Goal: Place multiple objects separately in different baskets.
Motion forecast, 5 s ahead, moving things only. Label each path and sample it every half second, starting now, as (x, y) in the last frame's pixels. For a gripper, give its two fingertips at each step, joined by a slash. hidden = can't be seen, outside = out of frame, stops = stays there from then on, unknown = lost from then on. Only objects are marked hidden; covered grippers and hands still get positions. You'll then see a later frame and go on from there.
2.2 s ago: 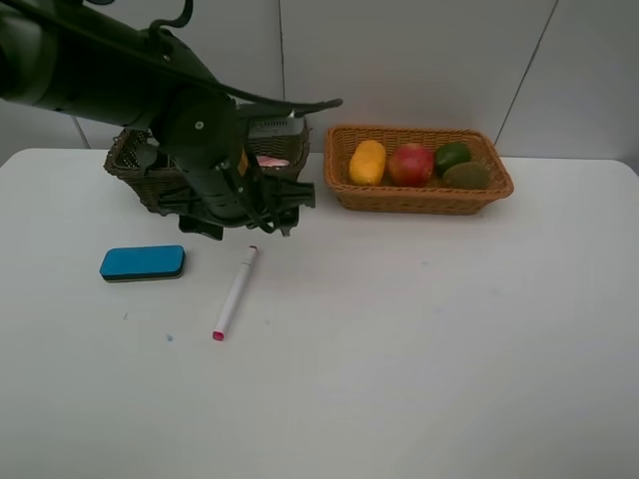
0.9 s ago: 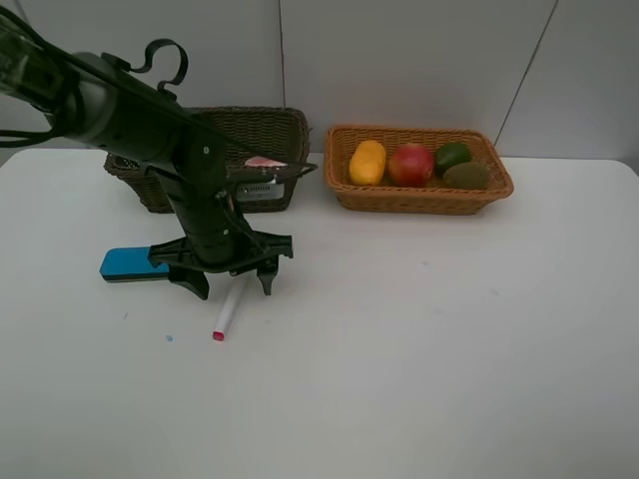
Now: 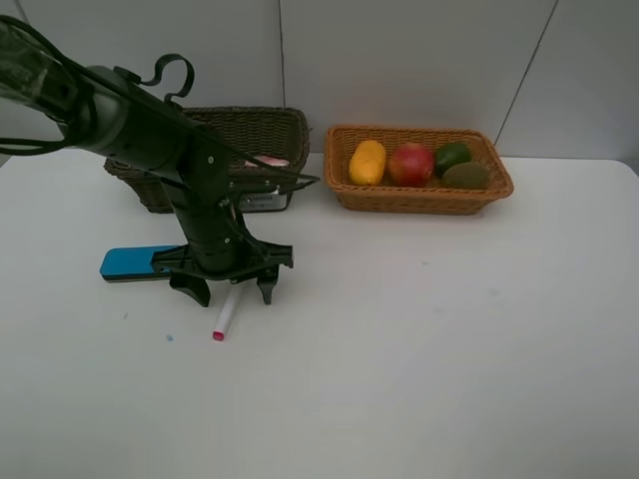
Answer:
white marker with red cap: (236, 293) (236, 293) (236, 293) (236, 293) (241, 293) (243, 292) (246, 287) (244, 278) (239, 265) (244, 210) (247, 123)
black robot gripper: (207, 306)/(269, 303) (210, 307)/(270, 304) (217, 308)/(260, 305) (222, 309)/(254, 307) (230, 308)/(251, 307) (233, 307)/(251, 306) (236, 304)/(254, 303) (234, 295)/(252, 294) (227, 283)/(248, 282) (233, 226)/(253, 224) (236, 143)/(255, 142)

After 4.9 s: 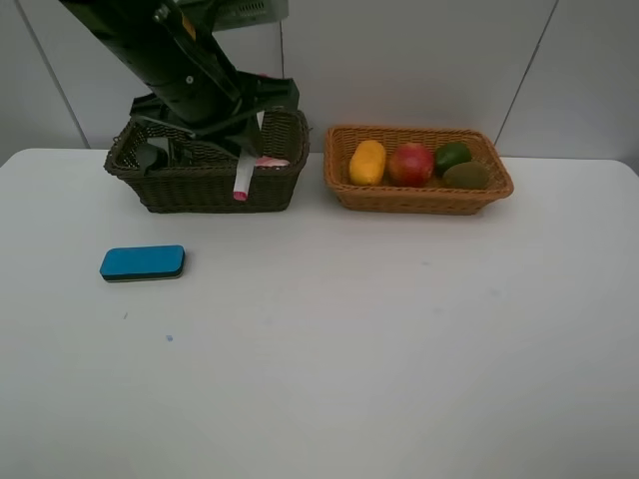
white marker with red cap: (252, 138) (231, 75) (232, 70) (241, 86) (243, 126) (244, 155) (241, 168) stops
black robot gripper: (241, 157)/(261, 156) (220, 100)/(239, 100) (219, 100)/(238, 99) (225, 123)/(244, 119) (217, 135)/(256, 125) (210, 142)/(259, 129) (208, 141)/(252, 128) (204, 122)/(246, 111) (180, 120)/(222, 113) (136, 172)/(170, 158) (115, 229)/(100, 224)

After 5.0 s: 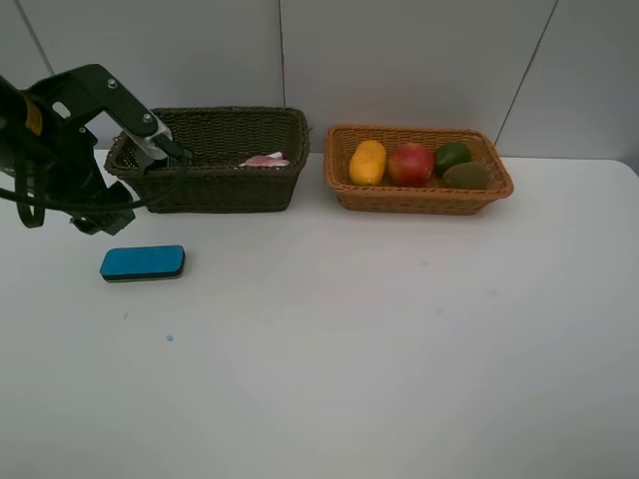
black robot gripper: (114, 234)/(94, 230) (128, 262)/(107, 248) (140, 266)/(125, 247) (152, 270)/(143, 245) (156, 278)/(147, 249) (157, 290)/(148, 256) (156, 292)/(148, 257) (157, 289)/(149, 257) (158, 283)/(151, 257) stops

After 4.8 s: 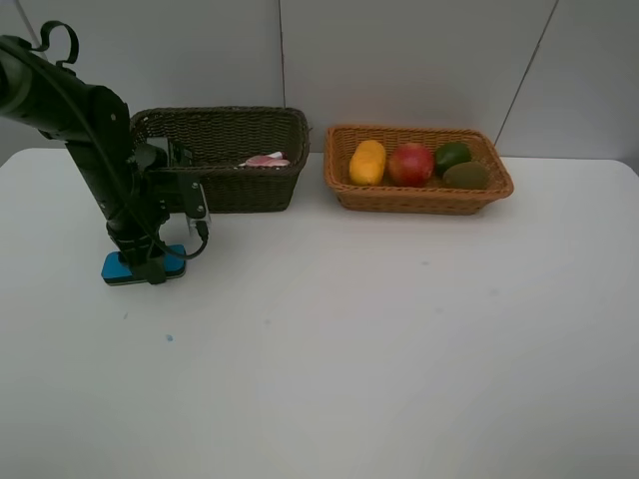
blue whiteboard eraser: (144, 264) (145, 262) (146, 242) (161, 204) (204, 121) (211, 116) (216, 111) (218, 107) (220, 111) (221, 139) (223, 167)
black robot gripper: (158, 282)/(151, 257) (160, 279)/(152, 254) (163, 258)/(152, 235) (180, 219)/(165, 196) (224, 130)/(204, 110) (231, 128)/(209, 109) (235, 125)/(213, 106) (237, 121)/(215, 103) (240, 122)/(215, 102) (245, 125)/(215, 105) (249, 128)/(215, 109)

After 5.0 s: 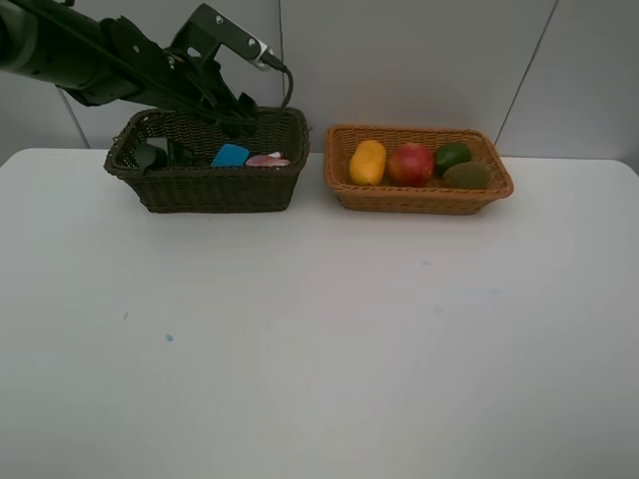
black robot gripper: (250, 129)/(215, 109) (219, 131)/(188, 127) (188, 134)/(162, 145) (145, 193)/(106, 167) (76, 285)/(34, 235) (16, 344)/(0, 302) (9, 350)/(0, 308) (4, 354)/(0, 311) outside outside outside

